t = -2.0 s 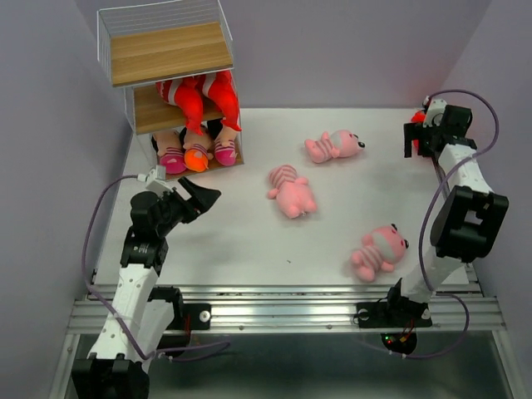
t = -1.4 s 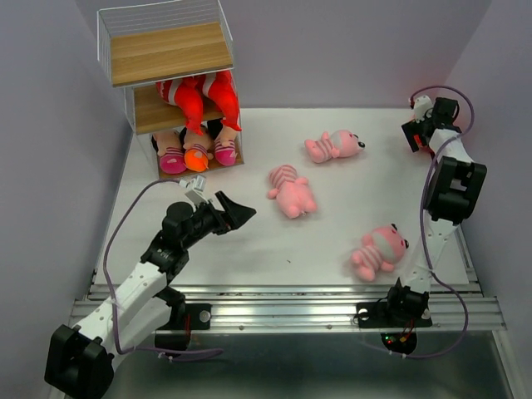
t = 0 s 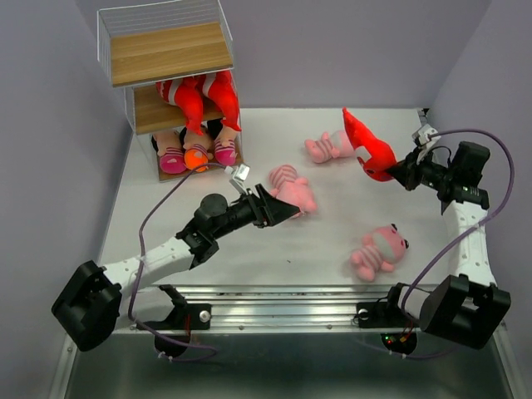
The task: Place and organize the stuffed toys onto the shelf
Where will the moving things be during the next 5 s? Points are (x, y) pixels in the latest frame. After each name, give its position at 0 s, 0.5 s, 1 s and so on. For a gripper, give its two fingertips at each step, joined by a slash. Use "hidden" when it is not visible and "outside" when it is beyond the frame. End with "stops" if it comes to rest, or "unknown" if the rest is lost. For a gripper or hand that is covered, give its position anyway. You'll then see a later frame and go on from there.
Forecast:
red shark plush: (371, 148) (359, 165) (350, 181) (353, 187) (343, 189) (327, 209) (326, 194) (323, 192) (322, 187) (327, 170) (325, 175)
robot's left gripper: (287, 208)/(299, 207) (312, 204)/(324, 203) (336, 196)/(350, 194) (352, 198)/(355, 198) (337, 200)/(337, 200) (315, 220)/(315, 220) (317, 204)/(317, 204) (316, 202)/(316, 202) (311, 199)/(312, 200) (282, 198)/(304, 215) (279, 204)/(295, 208)
robot's right gripper: (386, 168)/(386, 167) (373, 190)/(373, 189) (368, 201)/(368, 201) (367, 211)/(367, 210) (361, 222)/(372, 199) (356, 204)/(361, 181) (342, 219)/(346, 196) (330, 214)/(329, 192) (323, 202)/(323, 201) (344, 177)/(345, 174) (348, 171)/(349, 168)

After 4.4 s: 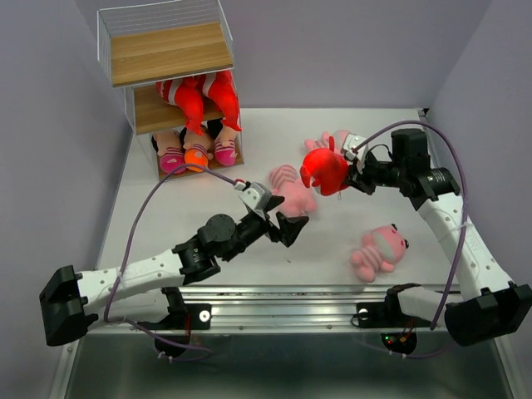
red shark plush: (326, 170) (325, 174) (324, 179) (320, 182) (279, 169) (239, 156) (199, 148) (179, 141) (162, 131) (151, 123) (143, 115)
robot's left gripper: (285, 198)/(308, 217) (276, 201)/(292, 207) (297, 200)/(313, 200) (314, 196)/(319, 195) (308, 198)/(308, 198) (242, 182)/(242, 182) (192, 182)/(192, 182) (187, 172)/(187, 172) (172, 160)/(172, 160) (162, 149)/(162, 149) (154, 142)/(154, 142)
robot's right gripper: (340, 179)/(341, 177) (349, 168)/(350, 165) (346, 174)/(347, 171) (344, 176)/(345, 173) (340, 194)/(347, 164) (329, 200)/(342, 172) (317, 215)/(326, 190) stops

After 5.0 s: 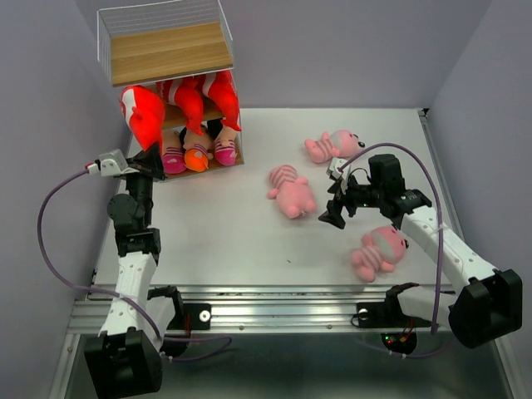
red shark plush: (143, 116) (145, 115) (144, 111) (142, 107) (139, 104) (139, 102) (142, 100) (146, 99) (147, 98) (145, 101) (143, 104)
robot's left gripper: (154, 142)/(154, 142) (154, 140)/(154, 140) (151, 135)/(151, 135) (147, 128)/(147, 128) (144, 120)/(144, 120) (144, 112)/(144, 112) (152, 105)/(152, 105) (160, 106)/(160, 106) (160, 105)/(160, 105) (157, 116)/(157, 116) (150, 129)/(157, 124)

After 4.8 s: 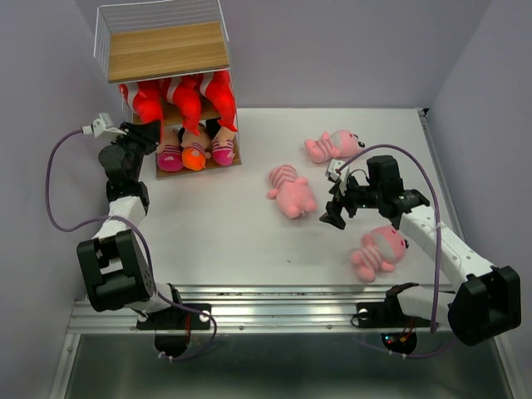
robot's left gripper: (152, 123)/(157, 120) (145, 136)/(158, 126) (138, 138)/(154, 125) (147, 145)/(162, 132) (149, 144)/(164, 131) (145, 140)/(160, 128) (147, 140)/(163, 131) (148, 141)/(166, 134) (149, 130)/(155, 128) (151, 127)/(153, 126) (151, 125)/(155, 123)

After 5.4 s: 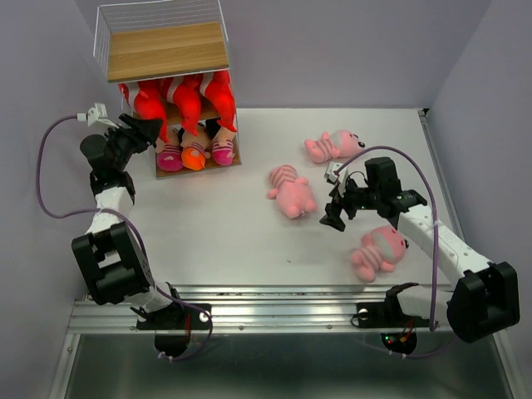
pink striped plush: (292, 191) (292, 191) (292, 191) (292, 191) (292, 191) (292, 191) (292, 191) (292, 192) (293, 197) (302, 201) (314, 201)
robot's left gripper: (148, 126)/(160, 119) (139, 128)/(155, 119) (141, 134)/(157, 125) (145, 137)/(162, 129) (139, 134)/(158, 129) (116, 161)/(141, 148) (172, 185)/(193, 177) (219, 214)/(237, 211) (228, 220)/(245, 216) (247, 226)/(262, 221) (278, 210)/(291, 206)
robot's right gripper: (319, 221)/(328, 196) (319, 221)/(328, 196) (319, 221)/(328, 196) (319, 221)/(329, 196) (319, 221)/(329, 196) (319, 220)/(329, 196) (304, 193)/(317, 179) (297, 194)/(312, 185) (302, 202)/(303, 201) (316, 192)/(316, 191) (335, 196)/(335, 195)

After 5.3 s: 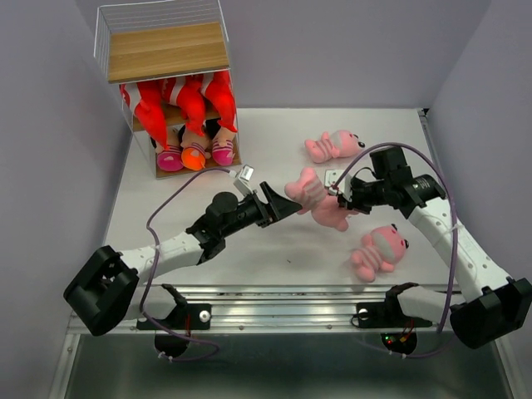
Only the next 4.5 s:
pink striped plush: (321, 201) (324, 208) (319, 212) (301, 215) (303, 212) (305, 209) (307, 209) (297, 206) (291, 210) (288, 220)
robot's left gripper: (288, 211)/(301, 206) (303, 206)/(313, 203) (306, 208)/(306, 208) (282, 212)/(282, 212) (287, 208)/(287, 208) (289, 208)/(289, 208) (288, 202)/(290, 191) (247, 172)/(268, 185) (237, 183)/(255, 212) (256, 193)/(264, 223)
robot's right gripper: (339, 204)/(339, 204) (340, 213)/(340, 212) (336, 228)/(337, 209) (338, 227)/(333, 193) (336, 240)/(325, 209) (325, 210)/(325, 209) (325, 218)/(325, 218) (317, 212)/(317, 212) (316, 213)/(316, 213) (313, 221)/(313, 220)

